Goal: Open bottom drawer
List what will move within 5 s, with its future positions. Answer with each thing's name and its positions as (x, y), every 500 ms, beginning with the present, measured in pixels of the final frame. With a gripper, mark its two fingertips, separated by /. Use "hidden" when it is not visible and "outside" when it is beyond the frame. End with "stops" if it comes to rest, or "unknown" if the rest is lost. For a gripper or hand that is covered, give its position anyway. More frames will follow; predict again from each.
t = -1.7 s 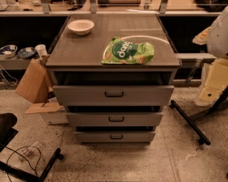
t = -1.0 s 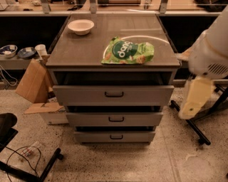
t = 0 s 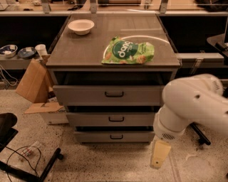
robot gripper with yellow fingers: (155, 167)/(158, 115) (155, 171)/(159, 120) (149, 173)/(153, 126) (140, 174)/(145, 133) (130, 176)/(137, 140) (130, 176)/(137, 141) (131, 175)/(138, 141) (133, 171)/(139, 139) (133, 166)/(139, 137) (132, 162)/(139, 135) (130, 158)/(137, 132)

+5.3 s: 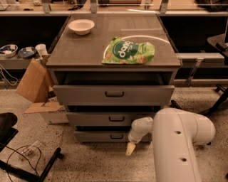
gray drawer with black handle: (115, 134) (115, 135) (114, 136) (114, 138) (115, 140) (115, 142) (115, 144) (115, 145) stops
robot gripper with yellow fingers: (128, 155)/(134, 130) (128, 152)/(133, 131) (127, 149)/(131, 131) (127, 147)/(130, 133) (128, 150)/(131, 138) (128, 153)/(131, 142) (129, 155)/(131, 145) (130, 158)/(132, 148) (130, 160)/(133, 150) stops

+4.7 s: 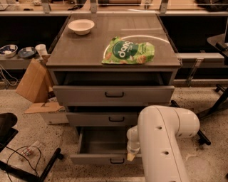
robot gripper with yellow fingers: (130, 160)/(132, 150) (130, 160)/(132, 150) (129, 164)/(132, 149) (129, 168)/(133, 149) (130, 172)/(133, 150) (132, 175)/(134, 153) (134, 178)/(135, 156) (135, 179)/(136, 157) stops

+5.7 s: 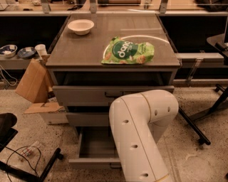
gray drawer with black handle: (115, 148) (115, 149) (115, 151) (115, 155) (115, 159) (115, 160) (115, 160) (115, 162) (115, 164) stops
robot gripper with yellow fingers: (135, 180)/(136, 156) (136, 180)/(137, 159) (137, 181)/(138, 163) (138, 181)/(138, 169) (139, 181)/(139, 176) (139, 181)/(139, 178) (139, 181)/(140, 179) outside outside outside outside

